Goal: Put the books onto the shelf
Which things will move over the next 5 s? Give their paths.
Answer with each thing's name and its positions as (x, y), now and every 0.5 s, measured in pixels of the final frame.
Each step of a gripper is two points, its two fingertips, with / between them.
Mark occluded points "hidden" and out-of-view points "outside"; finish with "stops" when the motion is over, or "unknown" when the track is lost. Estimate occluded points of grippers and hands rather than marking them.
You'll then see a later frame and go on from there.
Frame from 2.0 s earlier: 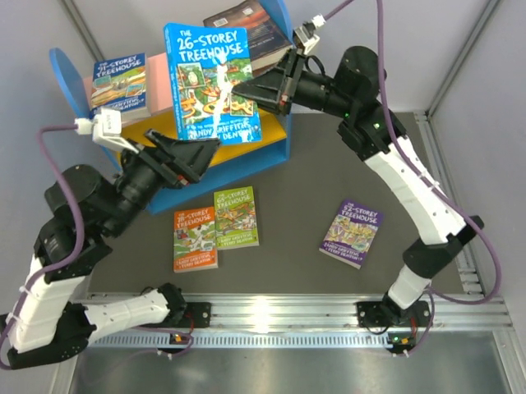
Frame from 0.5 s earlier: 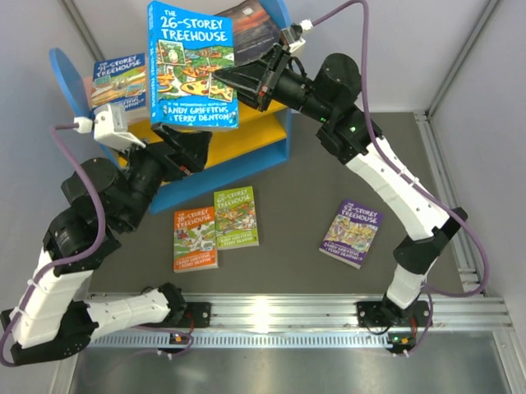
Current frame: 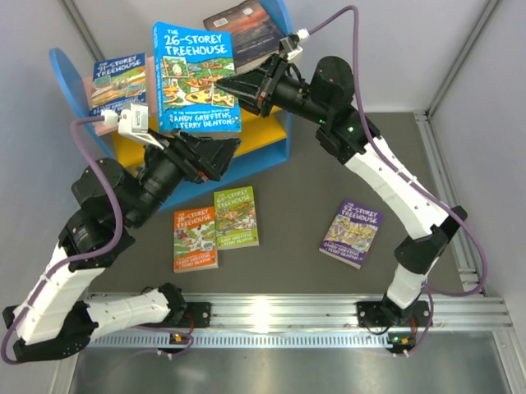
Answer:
light blue 26-Storey Treehouse book: (197, 80) (201, 96) (195, 71) (181, 66) (155, 73) (130, 77) (118, 82) (118, 85) (136, 125) (158, 179) (224, 284)
robot's left gripper: (212, 136)/(238, 137) (197, 126)/(211, 123) (192, 106)/(200, 104) (198, 73)/(208, 73) (142, 87)/(149, 83) (123, 94)/(128, 87) (114, 103)/(117, 93) (96, 115)/(106, 80) (85, 152)/(98, 116) (110, 216)/(128, 184) (126, 216)/(144, 187)
robot's right gripper: (215, 88)/(216, 90) (218, 102)/(219, 105) (219, 90)/(225, 112) (237, 122)/(243, 141) (243, 132)/(248, 149) (244, 136)/(250, 152) (245, 142)/(252, 158) (250, 148)/(257, 164) (253, 164)/(264, 177) (265, 207)/(284, 217) (250, 210)/(269, 218)

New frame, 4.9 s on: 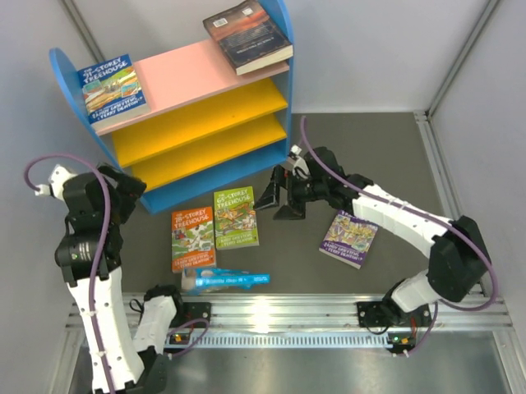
light blue 26-Storey Treehouse book: (224, 280) (227, 305) (223, 305) (221, 305) (222, 305) (222, 305) (216, 307) (231, 242) (235, 213) (240, 216) (246, 214)
orange 78-Storey Treehouse book: (193, 240) (193, 240) (193, 240) (193, 240) (193, 240) (193, 240) (193, 240) (193, 226) stops
robot's left gripper: (118, 210)/(137, 180) (173, 255)/(186, 229) (179, 251)/(192, 227) (178, 250)/(192, 226) (176, 249)/(191, 226) (175, 248)/(190, 225) (175, 248)/(190, 225) (170, 211)/(193, 201) (171, 175)/(196, 167) (231, 194)/(260, 211) (230, 228)/(255, 250)
robot's right gripper: (254, 208)/(273, 218) (243, 268)/(265, 267) (263, 298)/(289, 302) (255, 305)/(282, 317) (258, 262)/(277, 282) (244, 291)/(269, 308) (240, 303)/(243, 306) (248, 239)/(252, 242) (251, 206)/(255, 208) (257, 216)/(261, 218) (264, 208)/(267, 210)

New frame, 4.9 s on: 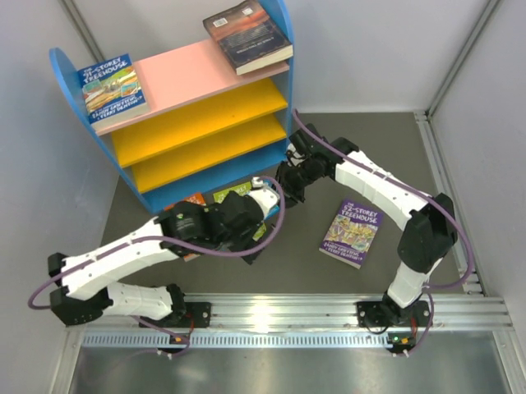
light blue 26-Storey Treehouse book: (246, 213) (248, 220) (250, 222) (255, 186) (262, 158) (259, 147) (242, 147) (208, 120) (178, 83) (171, 92) (175, 92)
robot's left gripper: (232, 225)/(257, 247) (230, 229)/(249, 246) (239, 229)/(246, 234) (228, 189)/(236, 191) (259, 175)/(265, 174) (255, 164)/(259, 161) (243, 166)/(245, 163) (170, 180)/(183, 163) (153, 180)/(177, 159) (170, 150)/(198, 132) (176, 141)/(201, 124)
robot's right gripper: (264, 208)/(267, 211) (265, 211)/(269, 214) (265, 191)/(286, 211) (300, 142)/(311, 165) (278, 145)/(292, 161) (276, 144)/(278, 160) (265, 153)/(263, 156) (223, 106)/(224, 109) (183, 91)/(184, 94) (181, 103)/(182, 106) (187, 98)/(187, 102)

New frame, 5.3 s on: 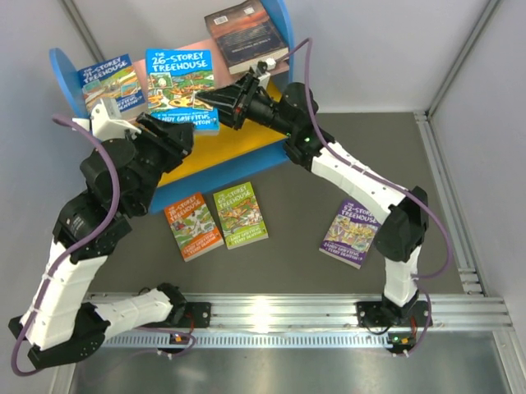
light blue 26-Storey Treehouse book: (182, 92) (178, 95) (178, 95) (152, 78) (123, 76) (107, 84) (112, 89) (115, 91) stops
robot's left gripper: (179, 133)/(192, 123) (181, 116)/(189, 108) (189, 112)/(194, 106) (167, 98)/(174, 92) (118, 92)/(122, 85) (112, 103)/(115, 80) (101, 117)/(101, 81) (119, 139)/(118, 104) (120, 140)/(118, 105) (121, 135)/(119, 100) (124, 131)/(123, 96)
robot's right gripper: (195, 100)/(195, 105) (197, 96)/(196, 102) (191, 107)/(190, 112) (220, 127)/(214, 146) (230, 144)/(227, 156) (230, 147)/(227, 157) (231, 150)/(228, 160) (232, 156)/(230, 165) (237, 159)/(235, 167) (237, 161)/(235, 168) (241, 166)/(240, 173)

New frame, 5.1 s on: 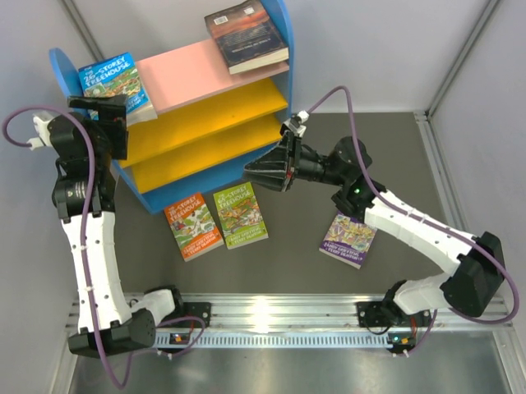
light blue 26-Storey Treehouse book: (118, 92) (119, 92) (119, 90) (116, 84) (116, 80) stops
orange 78-Storey Treehouse book: (194, 227) (194, 227) (194, 227) (194, 227) (194, 227) (194, 227) (194, 227) (194, 227) (194, 226) (196, 224) (205, 223)
robot's left gripper: (124, 130)/(123, 96) (122, 126)/(122, 105) (122, 122)/(122, 113) (116, 117)/(116, 106) (119, 126)/(116, 99) (126, 144)/(125, 111) (182, 223)/(193, 198) (176, 250)/(194, 227) (167, 251)/(186, 229) (179, 242)/(194, 223) (187, 228)/(194, 216)
robot's right gripper: (244, 167)/(242, 174) (252, 174)/(250, 180) (258, 180)/(256, 184) (258, 182)/(257, 186) (260, 181)/(259, 186) (262, 191)/(266, 203) (264, 230)/(283, 238) (233, 214)/(253, 219) (202, 217)/(221, 221) (199, 229)/(219, 228) (215, 228)/(219, 228)

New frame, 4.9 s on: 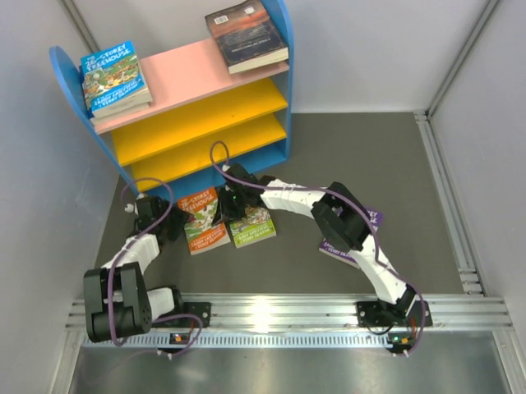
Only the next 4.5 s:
orange 78-Storey Treehouse book: (203, 221) (218, 240) (228, 218) (225, 214) (222, 210) (217, 207) (217, 197) (212, 179) (180, 122) (148, 65)
robot's left gripper: (187, 229)/(194, 217) (198, 245)/(211, 225) (207, 235)/(217, 217) (209, 230)/(214, 213) (207, 230)/(211, 211) (207, 228)/(210, 211) (207, 220)/(207, 215) (205, 199)/(207, 193) (184, 127)/(185, 124) (142, 64)/(144, 57)
robot's right gripper: (215, 228)/(219, 228) (229, 246)/(233, 247) (241, 222)/(244, 224) (243, 214)/(246, 217) (240, 202)/(243, 205) (229, 204)/(232, 207) (227, 204)/(230, 207) (232, 205)/(250, 216) (299, 232)/(320, 238) (299, 237)/(321, 243)

